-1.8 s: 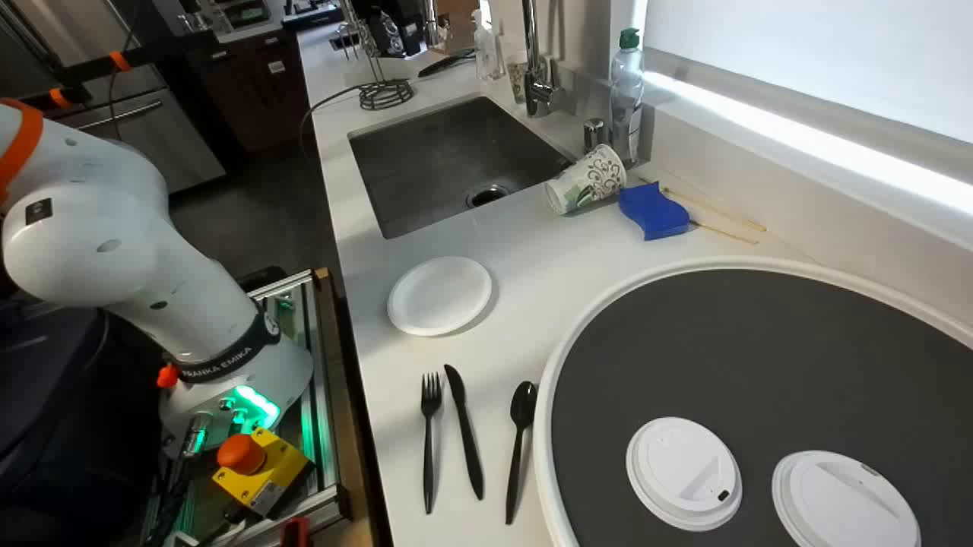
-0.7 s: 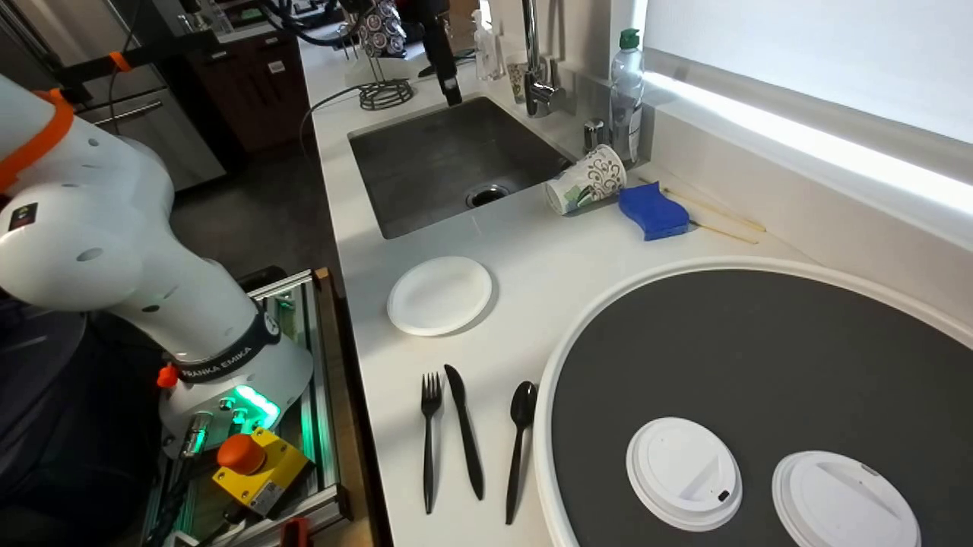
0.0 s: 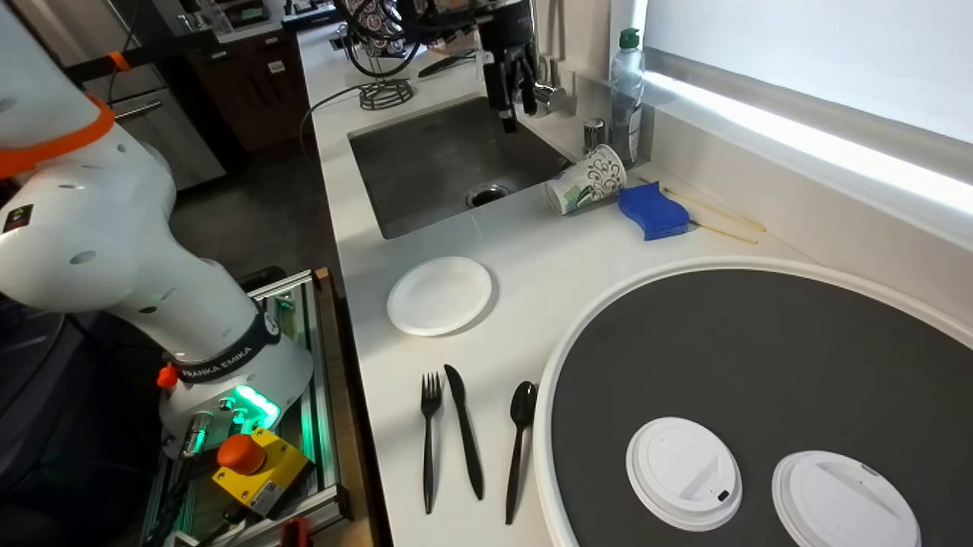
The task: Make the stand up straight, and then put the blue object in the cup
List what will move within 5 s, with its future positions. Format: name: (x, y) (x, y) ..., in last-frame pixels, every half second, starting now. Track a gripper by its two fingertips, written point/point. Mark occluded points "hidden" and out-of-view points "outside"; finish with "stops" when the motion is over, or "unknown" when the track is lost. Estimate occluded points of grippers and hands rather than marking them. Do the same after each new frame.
patterned paper cup: (587, 181) (587, 181) (587, 181) (587, 181) (587, 181) (587, 181) (586, 182) (584, 177) (583, 171) (582, 165) (577, 149)
gripper: (514, 132)/(531, 115) (537, 136)/(570, 116) (544, 142)/(584, 123) (555, 150)/(594, 128) (582, 152)/(615, 125) (587, 159)/(614, 132) (581, 172)/(603, 148) (578, 177)/(597, 158) (584, 177)/(594, 168) (594, 169)/(595, 168) (593, 137)/(594, 136)

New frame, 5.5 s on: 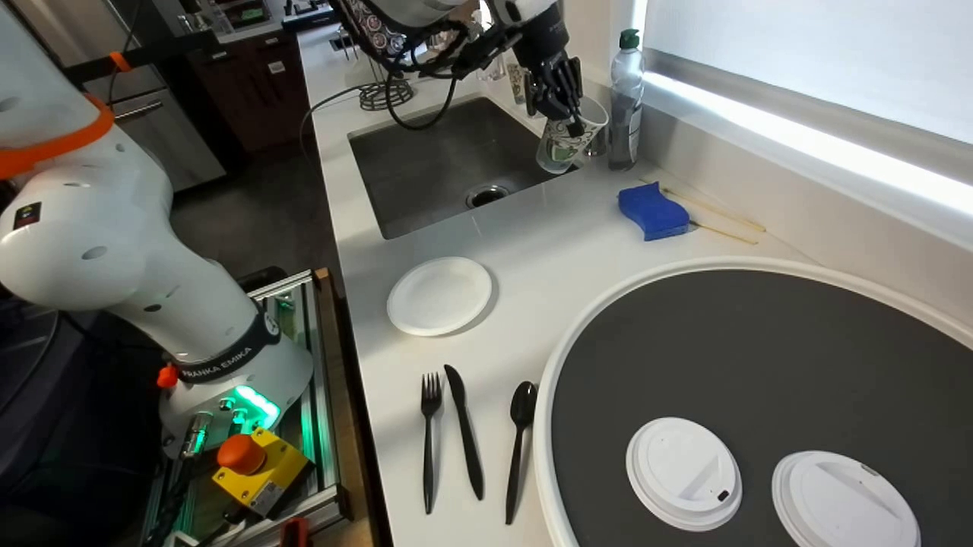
patterned paper cup: (572, 135) (563, 135) (554, 135) (553, 138) (553, 143) (552, 149) (553, 155) stops
gripper: (579, 135)/(580, 134) (579, 130)/(579, 129) (558, 134)/(559, 133) (555, 139)/(555, 138) (557, 141)/(557, 140) (556, 148)/(556, 147) (557, 153)/(558, 151) (556, 162)/(561, 147) (554, 165)/(570, 131) (565, 166)/(591, 129) (576, 174)/(610, 137)

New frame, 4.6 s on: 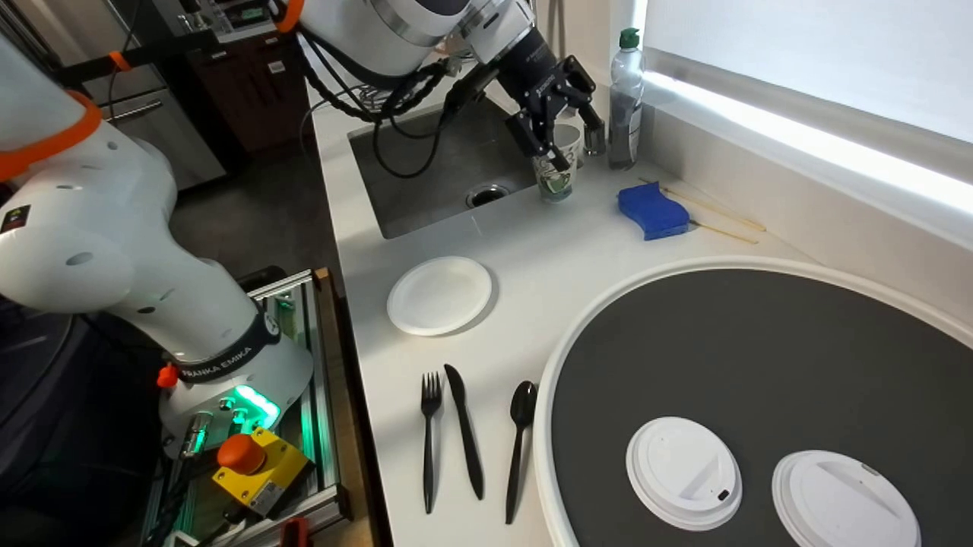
blue sponge: (654, 211) (654, 211) (654, 211) (654, 211) (654, 211) (656, 211) (664, 212) (671, 212) (679, 195) (688, 163) (696, 130)
wooden stir stick: (686, 220) (686, 220) (686, 220) (686, 220) (686, 220) (687, 220) (693, 220) (698, 220) (702, 222) (705, 225) (707, 228)
gripper: (567, 168)/(596, 130) (577, 175)/(612, 138) (581, 185)/(619, 149) (595, 211)/(639, 180) (606, 216)/(654, 190) (615, 222)/(665, 198) (631, 227)/(675, 206) (653, 222)/(671, 214) (673, 217)/(678, 214) (698, 193)/(703, 189) (707, 144)/(712, 140)

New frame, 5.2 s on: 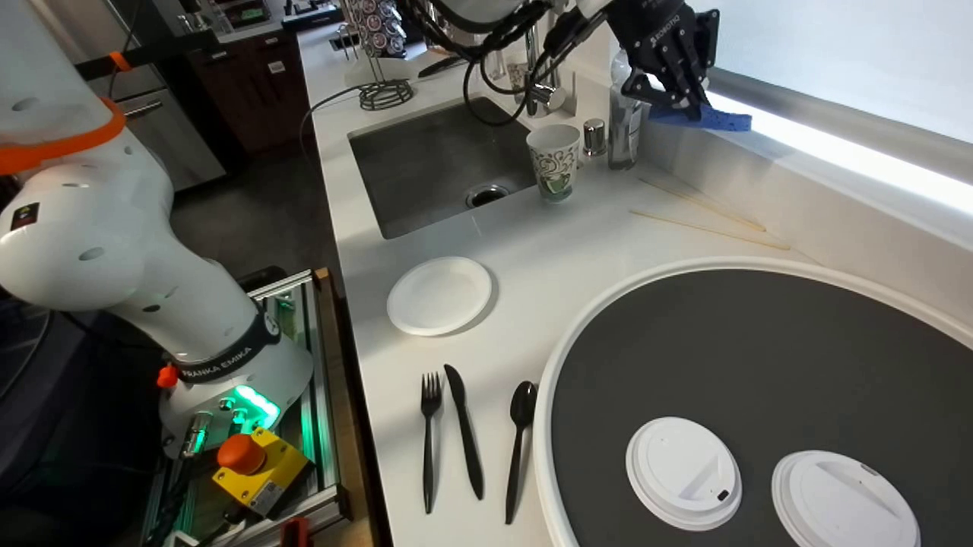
blue sponge: (699, 117) (652, 79) (615, 80) (590, 78) (567, 89) (552, 98) (553, 103) (556, 108) (562, 111) (567, 117) (567, 122)
gripper: (699, 117)/(704, 113) (653, 77)/(656, 72) (616, 80)/(618, 75) (592, 78)/(594, 73) (564, 85)/(565, 81) (553, 94)/(554, 91) (555, 98)/(556, 94) (555, 103)/(556, 99) (564, 107)/(564, 103) (569, 114)/(570, 110) (569, 118)/(570, 114)

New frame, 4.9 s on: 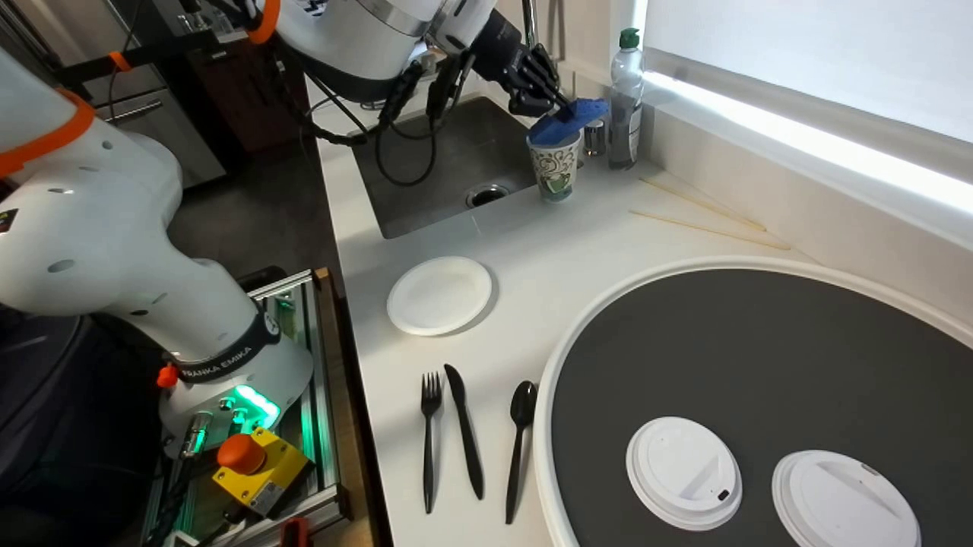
gripper: (569, 117)/(570, 114) (569, 119)/(570, 115) (568, 124)/(569, 121) (566, 126)/(567, 123) (565, 124)/(566, 121) (559, 133)/(567, 113) (552, 135)/(566, 101) (561, 128)/(575, 93) (574, 112)/(590, 77) (578, 93)/(588, 56) (573, 72)/(575, 35)

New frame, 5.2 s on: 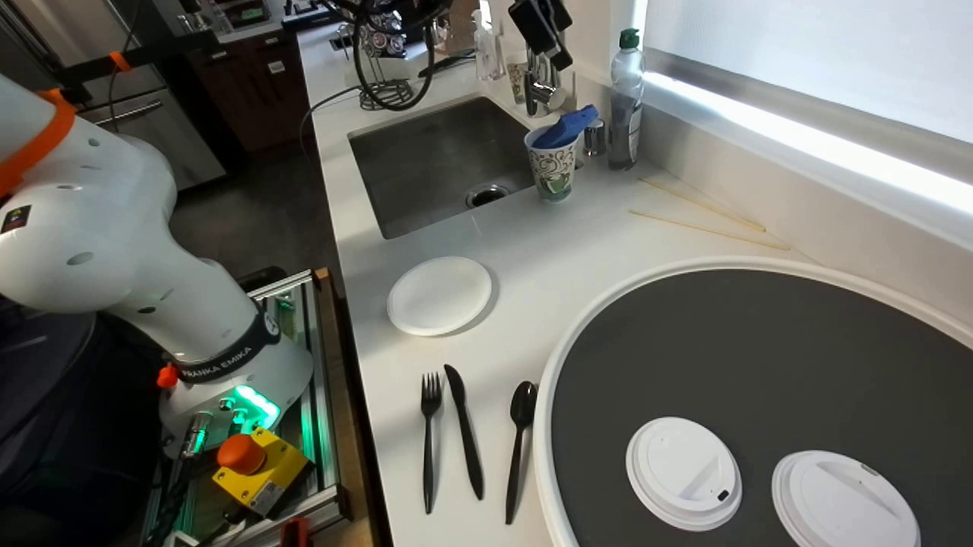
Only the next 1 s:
gripper: (567, 65)/(566, 30) (541, 59)/(534, 28) (525, 59)/(513, 31)

